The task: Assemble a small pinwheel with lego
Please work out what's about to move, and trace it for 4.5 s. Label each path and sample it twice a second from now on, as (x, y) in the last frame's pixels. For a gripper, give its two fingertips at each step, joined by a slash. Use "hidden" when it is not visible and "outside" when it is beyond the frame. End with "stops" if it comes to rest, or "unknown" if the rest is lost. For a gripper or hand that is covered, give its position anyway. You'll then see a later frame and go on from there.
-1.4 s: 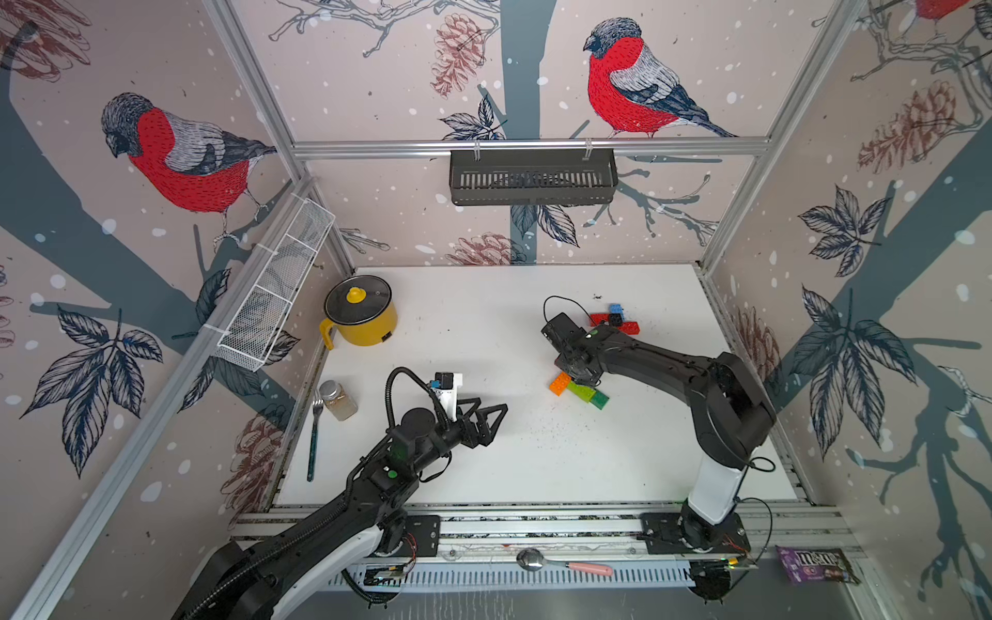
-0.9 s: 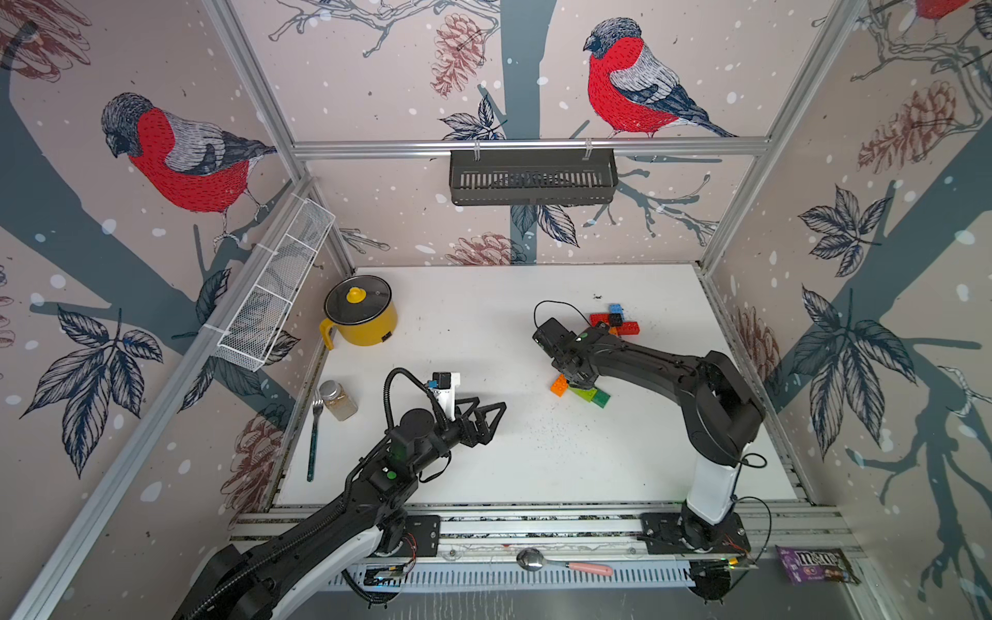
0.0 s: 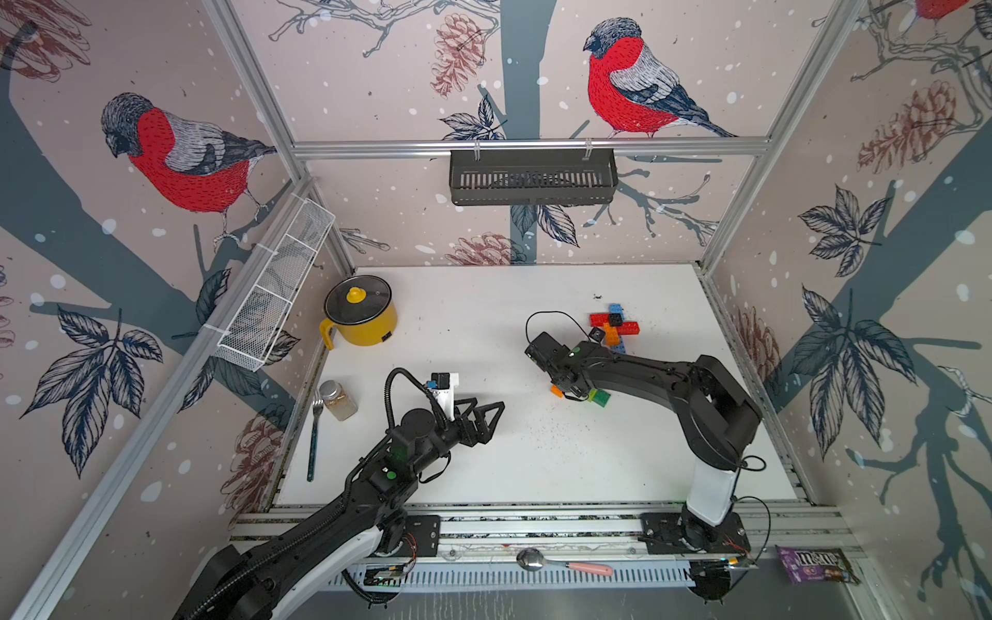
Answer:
robot's left gripper: (477, 400)/(503, 405) (475, 399)/(501, 403) (475, 399)/(501, 403) (491, 407)/(516, 413) (495, 393)/(520, 399) (461, 360)/(493, 355) (372, 372)/(410, 349) (373, 369)/(412, 357) (369, 355)/(407, 344) (370, 355)/(408, 344)
robot's right gripper: (574, 371)/(584, 378) (570, 370)/(583, 378) (569, 358)/(589, 371) (615, 384)/(623, 389) (598, 393)/(605, 396) (599, 369)/(619, 377) (645, 336)/(679, 356) (678, 358)/(713, 380) (676, 352)/(715, 366) (661, 342)/(700, 352)

